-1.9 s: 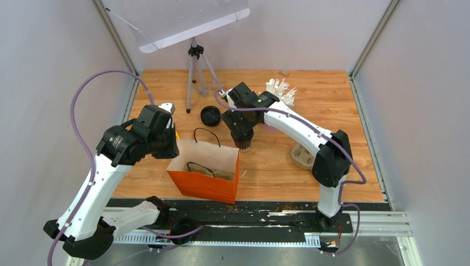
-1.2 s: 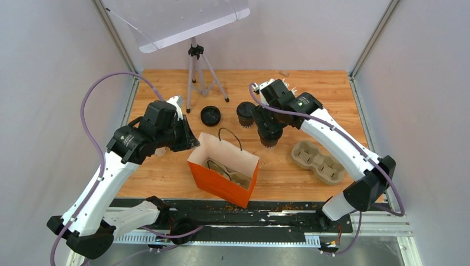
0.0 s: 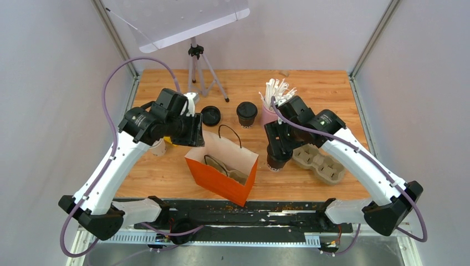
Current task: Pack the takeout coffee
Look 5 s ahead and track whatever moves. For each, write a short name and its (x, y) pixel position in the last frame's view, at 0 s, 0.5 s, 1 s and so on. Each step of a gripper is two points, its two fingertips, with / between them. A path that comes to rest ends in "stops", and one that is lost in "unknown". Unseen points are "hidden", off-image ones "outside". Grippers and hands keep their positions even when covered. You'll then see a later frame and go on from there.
orange paper bag: (222, 168) (220, 163) (220, 158) (224, 154) (224, 154) (224, 154) (224, 154) (223, 156) (222, 159) (223, 164) (230, 162)
black lidded coffee cup: (278, 158) (270, 161) (264, 161) (273, 135) (270, 121) (253, 124) (240, 132) (236, 147) (235, 161) hidden hidden
cardboard cup carrier: (225, 174) (224, 170) (222, 167) hidden hidden hidden hidden hidden (222, 163) hidden (236, 156)
robot's left gripper: (193, 143)/(204, 144) (200, 145)/(200, 145) (198, 138)/(198, 138) (191, 142)/(198, 140) (185, 144)/(196, 142) (187, 146)/(197, 144) (189, 146)/(199, 145) (188, 145)/(198, 143) (184, 151)/(196, 149) (197, 142)/(198, 142) (212, 137)/(212, 137)
robot's right gripper: (271, 151)/(289, 145) (264, 171)/(282, 168) (258, 154)/(276, 153) (269, 133)/(288, 128) (274, 118)/(293, 107) (261, 124)/(276, 108) (241, 138)/(253, 120) (232, 149)/(240, 128) (237, 167)/(242, 144) (232, 176)/(237, 154) (235, 167)/(238, 145)

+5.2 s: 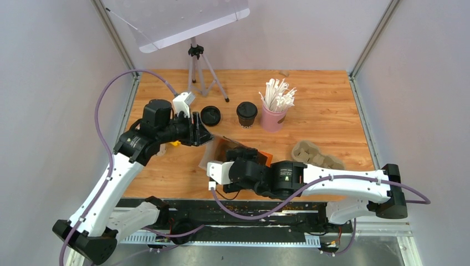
robot's left gripper: (206, 136)/(214, 137) (196, 155)/(207, 157) (200, 160)/(209, 161) (208, 160)/(208, 160) (200, 166)/(200, 166) stops
robot's right gripper: (238, 172)/(240, 151) (241, 177)/(243, 156) (241, 177)/(243, 157) (241, 179)/(244, 158) (229, 178)/(231, 158) (220, 176)/(221, 156) (217, 170)/(218, 150) (219, 168)/(221, 149) (219, 171)/(220, 152) (220, 170)/(221, 151) (218, 167)/(219, 147)

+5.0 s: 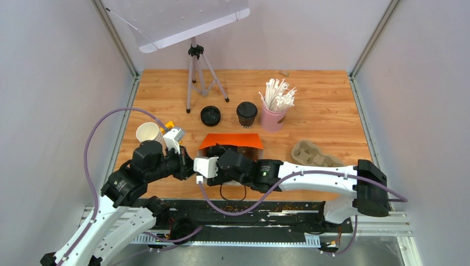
robot's right gripper: (217, 166)/(219, 147) (215, 163)/(218, 145) (220, 163)/(222, 144) (230, 162)/(229, 143) (235, 160)/(233, 142) (237, 159)/(234, 141) (239, 160)/(235, 142) (242, 162)/(238, 144) (241, 159)/(237, 142) stops

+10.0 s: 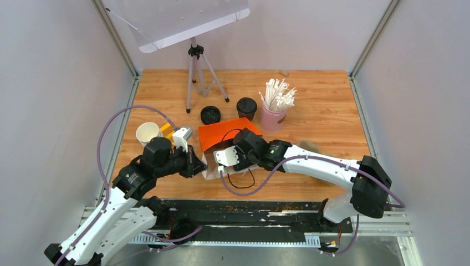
orange paper bag: (229, 147) (228, 147) (227, 147) (225, 146) (223, 146) (222, 147) (222, 149) (222, 151) (220, 151) (216, 149) (213, 147)
cardboard cup carrier: hidden hidden hidden hidden hidden (220, 147) (219, 152) (218, 156) (216, 157) (214, 157) (213, 155)
robot's left gripper: (208, 167)/(208, 167) (208, 167)/(208, 167) (208, 167)/(208, 167) (208, 167)/(208, 167) (208, 165)/(208, 165) (208, 164)/(208, 164) (203, 165)/(203, 165) (200, 167)/(200, 167) (195, 165)/(195, 165) (189, 160)/(189, 160) (183, 153)/(184, 152)
robot's right gripper: (246, 153)/(243, 139) (242, 149)/(241, 144) (238, 144)/(238, 140) (237, 143)/(237, 139) (237, 144)/(238, 136) (238, 147)/(238, 138) (237, 146)/(237, 137) (235, 133)/(237, 123) (235, 126)/(239, 114) (242, 95)/(254, 85) (237, 100)/(252, 92)

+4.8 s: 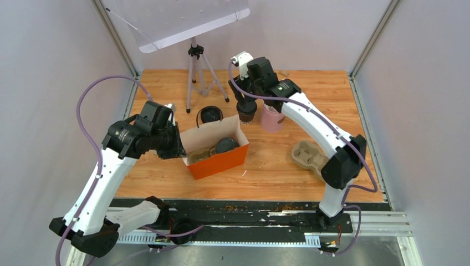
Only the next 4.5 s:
black lidded coffee cup: (247, 111) (247, 111) (247, 111) (247, 111) (247, 111) (247, 111) (248, 118) (250, 127) (264, 140) (270, 151)
robot's left gripper: (186, 155)/(186, 155) (180, 148)/(185, 148) (172, 136)/(179, 136) (168, 131)/(176, 130) (169, 130)/(177, 129) (168, 129)/(177, 129) (167, 129)/(177, 128) (167, 128)/(176, 128) (167, 135)/(176, 134) (167, 138)/(177, 138)
robot's right gripper: (238, 96)/(252, 87) (236, 105)/(253, 97) (238, 106)/(256, 98) (241, 105)/(259, 98) (240, 106)/(257, 99) (241, 105)/(257, 100) (241, 109)/(256, 103) (242, 121)/(257, 113) (256, 135)/(273, 127) (263, 152)/(280, 144)

